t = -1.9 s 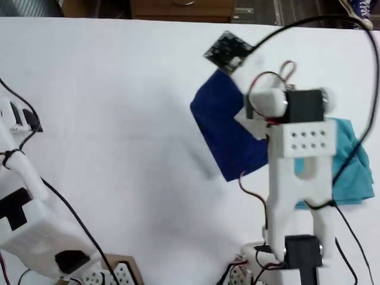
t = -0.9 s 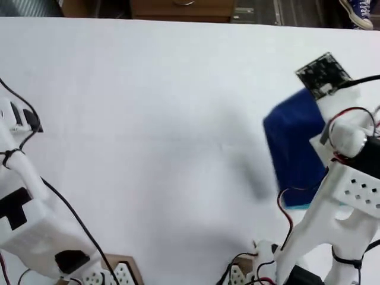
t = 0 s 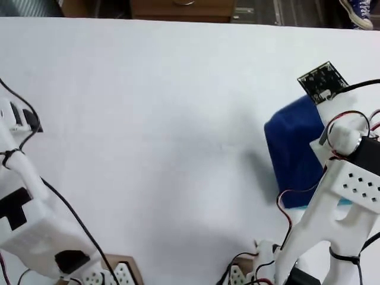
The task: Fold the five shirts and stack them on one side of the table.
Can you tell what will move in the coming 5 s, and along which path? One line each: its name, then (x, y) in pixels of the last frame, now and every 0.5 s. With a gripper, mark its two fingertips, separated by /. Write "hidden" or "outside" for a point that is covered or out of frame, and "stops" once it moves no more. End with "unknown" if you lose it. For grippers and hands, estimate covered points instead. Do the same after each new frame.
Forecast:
blue shirt: (321, 151) (324, 153) (328, 156) (327, 159) stops
left gripper: (32, 133)/(42, 131) (36, 138)/(46, 136) (37, 140)/(47, 138) (37, 140)/(47, 138) (37, 140)/(47, 138) (37, 140)/(47, 138) (37, 140)/(47, 138) (35, 137)/(45, 135) (31, 131)/(41, 129) outside outside
right gripper: (342, 147)/(347, 142) (344, 149)/(350, 144) (353, 150)/(359, 144) (354, 150)/(360, 145) (357, 155)/(368, 149) (361, 159)/(375, 153) (369, 166)/(379, 160) (367, 161)/(379, 157) (363, 146)/(378, 142) (285, 160)/(302, 148) (234, 171)/(252, 154)

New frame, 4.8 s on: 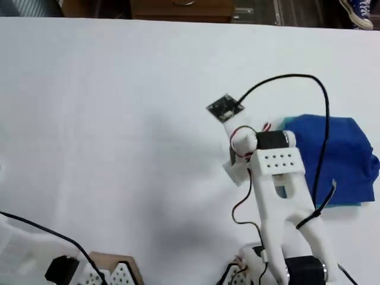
red shirt: hidden hidden hidden hidden (107, 88) (142, 138) (142, 140) (142, 140) (142, 140) (143, 138) (158, 133)
black shirt: hidden hidden hidden hidden (8, 135) (17, 131) stops
left gripper: outside outside outside outside (88, 87)/(97, 88) (135, 121)/(154, 125) (42, 103)/(64, 100) outside outside outside outside
right gripper: (239, 169)/(256, 151) (227, 175)/(245, 158) (234, 178)/(252, 163) (267, 171)/(288, 162) (300, 167)/(322, 164) (302, 180)/(324, 175) (255, 179)/(273, 164) (183, 182)/(194, 158) (145, 174)/(150, 156) (156, 152)/(160, 144) (207, 117)/(213, 112)

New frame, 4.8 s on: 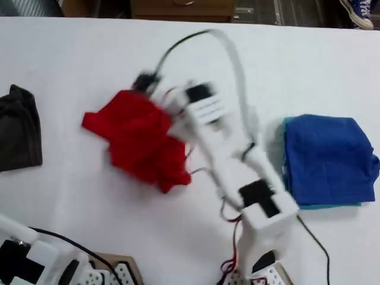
red shirt: (145, 136) (178, 129) (178, 129) (178, 130) (179, 131) (178, 132) (179, 132) (179, 132) (181, 131) (185, 126) (190, 125)
left gripper: outside (1, 165)/(18, 159) (32, 151)/(50, 146) (62, 136)/(81, 134) (87, 125)/(107, 123) stops
right gripper: (179, 126)/(185, 121) (249, 103)/(255, 98) (232, 125)/(240, 116) (215, 146)/(225, 134) (204, 158)/(214, 145) (218, 136)/(225, 129) (225, 126)/(237, 116) (195, 139)/(204, 129) (222, 116)/(228, 111) (241, 90)/(247, 84) (257, 83)/(263, 78)

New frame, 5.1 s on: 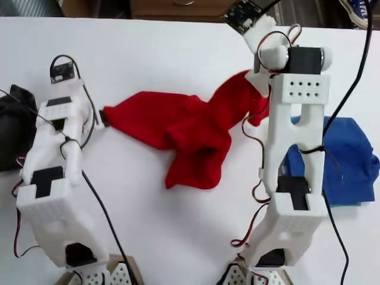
red shirt: (191, 125) (188, 128) (185, 131) (183, 132) (183, 132) (182, 131) (183, 127) (186, 122) (195, 115) (208, 107) (211, 105)
left gripper: (87, 125)/(107, 123) (84, 126)/(105, 123) (81, 127)/(102, 123) (73, 130)/(94, 123) (64, 133)/(85, 123) (64, 133)/(85, 122) (73, 131)/(94, 123) (95, 127)/(118, 125) (121, 124)/(142, 131) (152, 144)/(170, 157) (154, 125)/(172, 134)
right gripper: (260, 83)/(266, 77) (237, 116)/(245, 106) (213, 149)/(223, 134) (192, 181)/(202, 162) (183, 195)/(190, 178) (189, 179)/(195, 168) (203, 154)/(208, 148) (220, 137)/(226, 130) (238, 110)/(243, 104) (260, 93)/(266, 88) (266, 90)/(272, 84)

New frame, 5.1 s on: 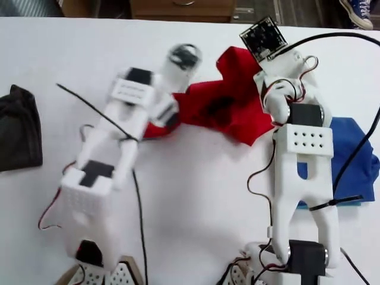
red shirt: (211, 105) (213, 101) (214, 99) (218, 100) (220, 101) (219, 96) (213, 94) (194, 93) (167, 119) (174, 129) (176, 128)
left gripper: (153, 119)/(172, 127) (137, 101)/(151, 100) (145, 99)/(164, 105) (157, 127)/(175, 139) (154, 121)/(170, 131) (143, 98)/(151, 101) (133, 92)/(139, 94) (104, 77)/(111, 78) (83, 98)/(89, 97) (89, 133)/(95, 133) (90, 132)/(96, 132)
right gripper: (266, 90)/(272, 84) (267, 89)/(273, 84) (270, 87)/(276, 82) (273, 88)/(279, 83) (273, 88)/(279, 83) (273, 88)/(279, 83) (272, 89)/(278, 84) (265, 95)/(272, 91) (223, 146)/(229, 140) (223, 163)/(230, 156) (229, 153)/(241, 142)

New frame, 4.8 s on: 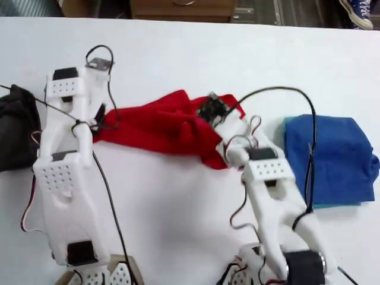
right gripper: (228, 156)/(237, 146) (230, 150)/(245, 135) (211, 167)/(223, 149) (196, 178)/(204, 159) (194, 181)/(203, 163) (201, 175)/(210, 158) (205, 161)/(215, 146) (211, 148)/(221, 134) (213, 145)/(224, 132) (207, 152)/(218, 137) (205, 155)/(216, 140)

